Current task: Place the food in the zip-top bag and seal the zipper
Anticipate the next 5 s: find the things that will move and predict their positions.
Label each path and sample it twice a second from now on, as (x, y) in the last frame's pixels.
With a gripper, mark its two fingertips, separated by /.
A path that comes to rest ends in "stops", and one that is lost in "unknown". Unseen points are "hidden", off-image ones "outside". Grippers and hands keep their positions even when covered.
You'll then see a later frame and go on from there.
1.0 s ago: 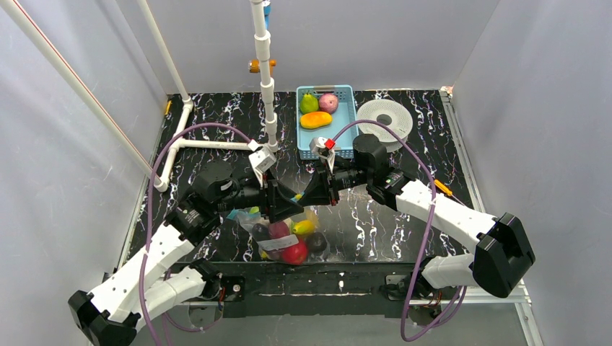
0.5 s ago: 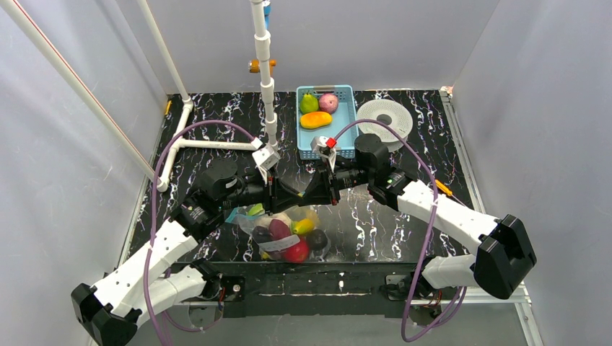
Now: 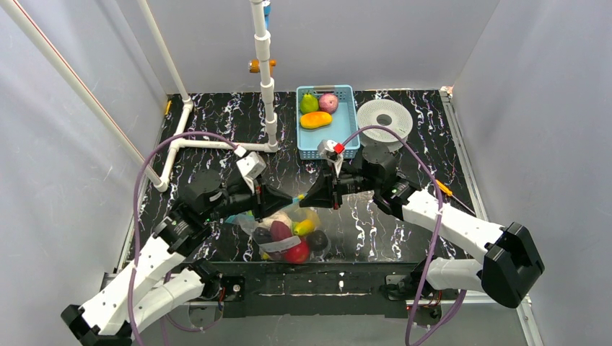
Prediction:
clear zip-top bag of toy food: (284, 233) (285, 235) (284, 235) (285, 236) (285, 236) (283, 234) (281, 230) (286, 220) (301, 203) (307, 194) (314, 193)
robot's left gripper: (291, 199)/(292, 200) (289, 195)/(294, 203) (302, 194)/(303, 196) (300, 199)/(301, 201) (301, 200)/(302, 202) (293, 202)/(293, 203) (271, 214)/(271, 214) (251, 226)/(251, 226) (249, 226)/(249, 226) (226, 224)/(249, 231) (212, 225)/(234, 229)
robot's right gripper: (299, 203)/(299, 203) (297, 204)/(297, 204) (298, 206)/(298, 206) (298, 207)/(298, 207) (298, 207)/(298, 207) (296, 205)/(296, 205) (301, 190)/(301, 190) (316, 173)/(316, 173) (321, 174)/(321, 174) (330, 161)/(330, 161) (351, 164)/(351, 164)

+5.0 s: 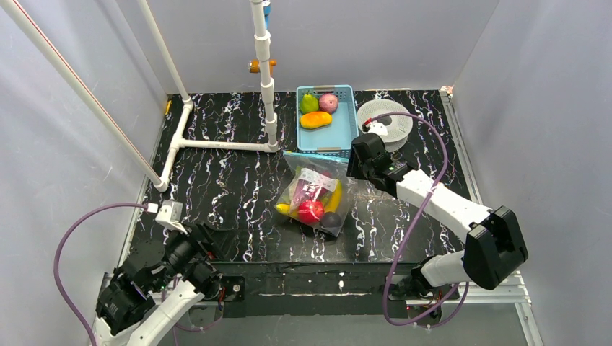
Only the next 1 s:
robot's left gripper: (215, 225)/(237, 230) (219, 224)/(241, 231) (200, 214)/(221, 224)
robot's right gripper: (350, 167)/(362, 168) (358, 155)/(387, 156) (404, 144)/(436, 149)

